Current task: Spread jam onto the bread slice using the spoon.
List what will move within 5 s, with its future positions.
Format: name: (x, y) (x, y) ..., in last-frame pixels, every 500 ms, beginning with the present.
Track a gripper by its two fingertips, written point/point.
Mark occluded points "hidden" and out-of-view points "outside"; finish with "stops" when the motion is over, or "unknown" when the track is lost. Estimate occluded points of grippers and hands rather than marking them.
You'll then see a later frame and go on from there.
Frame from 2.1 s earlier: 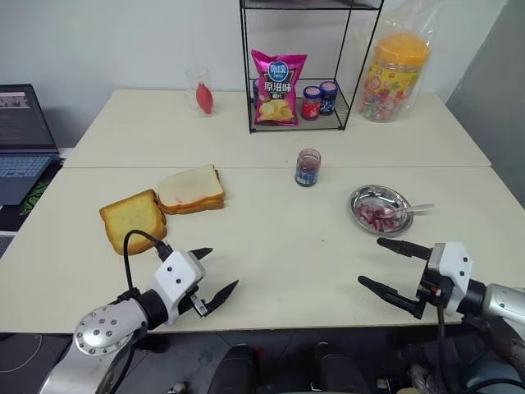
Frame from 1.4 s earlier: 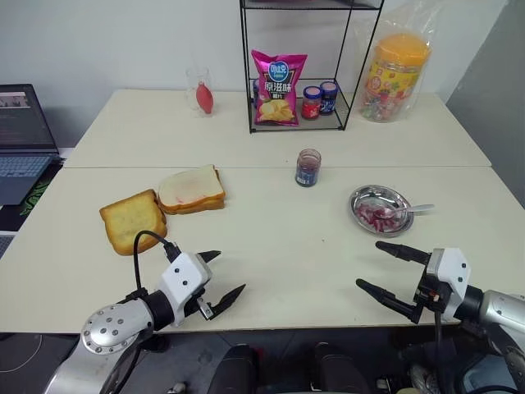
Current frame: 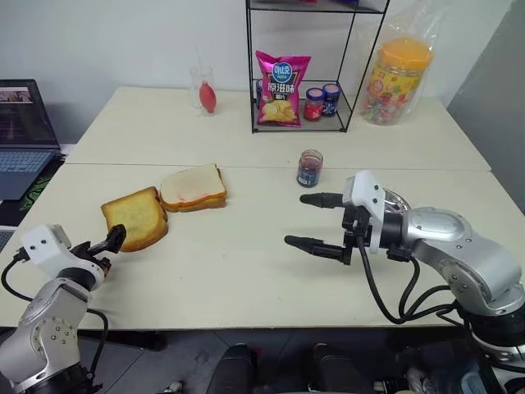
toasted bread slice: (134, 221) (134, 221) (135, 208) (139, 145) (277, 222) (285, 242) (281, 249) stops
left gripper: (121, 225)/(122, 238) (135, 218)/(131, 236) (121, 213)/(125, 220) (117, 154)/(120, 162) (257, 218)/(253, 223) (252, 236)/(259, 243) (229, 245)/(249, 252) (240, 213)/(261, 240) (294, 197)/(303, 244) (313, 205)/(319, 253) (317, 205)/(324, 254)
right gripper: (299, 199)/(284, 239) (299, 200)/(284, 239) (304, 198)/(287, 236) (321, 199)/(303, 236) (345, 230)/(331, 269) (348, 235)/(332, 274) (348, 235)/(332, 274) (395, 205)/(365, 226) (447, 193)/(423, 197) (430, 193)/(429, 206) (414, 190)/(418, 206)

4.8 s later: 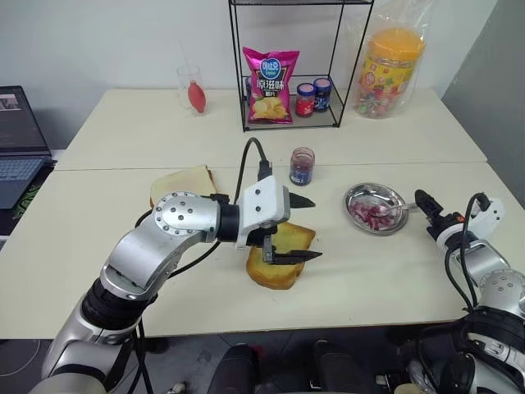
metal spoon: (400, 210) (400, 210) (398, 208) (405, 199) (356, 139) (326, 128) (312, 140) (302, 152) (301, 156) (302, 153) (303, 149)
left gripper: (316, 205)/(322, 254) (318, 205)/(326, 254) (311, 210)/(319, 257) (291, 192)/(305, 234) (252, 170)/(275, 203) (236, 164)/(264, 192) (232, 164)/(262, 190) stops
right gripper: (418, 191)/(419, 205) (409, 188)/(415, 207) (417, 195)/(418, 203) (427, 183)/(427, 192) (378, 109)/(379, 120) (339, 96)/(341, 106) (314, 114)/(316, 122) (298, 131)/(301, 137) (300, 137)/(303, 143) (307, 132)/(309, 140) (310, 126)/(312, 135)

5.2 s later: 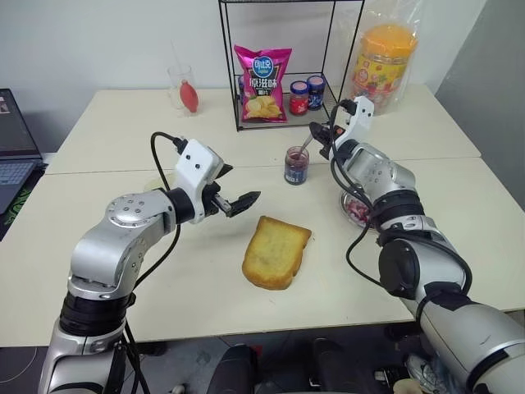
metal spoon: (304, 148) (306, 145) (308, 143) (311, 140) (316, 131) (308, 127) (286, 180) (283, 217) (288, 222) (281, 216) (290, 223)
left gripper: (233, 167)/(261, 191) (236, 166)/(263, 192) (235, 164)/(263, 190) (236, 161)/(264, 186) (241, 159)/(270, 184) (240, 168)/(267, 197) (216, 232)/(236, 269) (226, 251)/(243, 293) (231, 248)/(247, 288) (231, 247)/(247, 287) (231, 244)/(248, 283)
right gripper: (311, 124)/(313, 133) (316, 121)/(317, 130) (322, 121)/(323, 129) (327, 118)/(329, 126) (335, 111)/(335, 120) (328, 102)/(329, 112) (300, 147)/(302, 156) (284, 188)/(287, 195) (281, 199)/(282, 204) (280, 189)/(282, 196) (306, 195)/(308, 205)

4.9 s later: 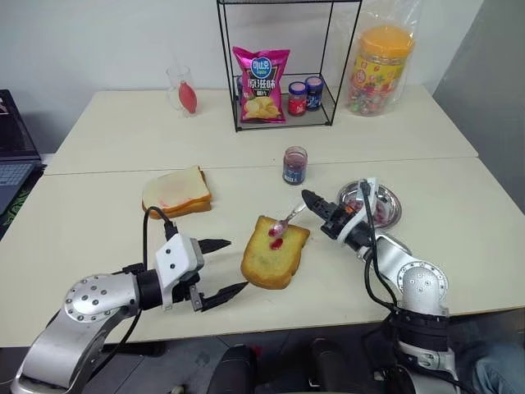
metal spoon: (287, 219) (304, 238) (300, 226) (310, 244) (287, 231) (314, 236) (325, 195) (371, 184) (394, 196) (390, 200) (390, 201)
left gripper: (231, 242)/(249, 282) (228, 250)/(244, 289) (230, 249)/(246, 290) (231, 254)/(247, 295) (235, 254)/(249, 295) (224, 248)/(241, 286) (245, 220)/(262, 259) (292, 198)/(306, 240) (323, 202)/(333, 244) (317, 200)/(327, 241) (265, 192)/(280, 229)
right gripper: (303, 191)/(305, 201) (317, 211)/(320, 219) (315, 199)/(317, 208) (322, 217)/(326, 225) (301, 206)/(304, 213) (330, 210)/(332, 218) (346, 167)/(347, 176) (394, 160)/(395, 170) (412, 178)/(413, 189) (404, 181)/(401, 193) (412, 176)/(393, 192)

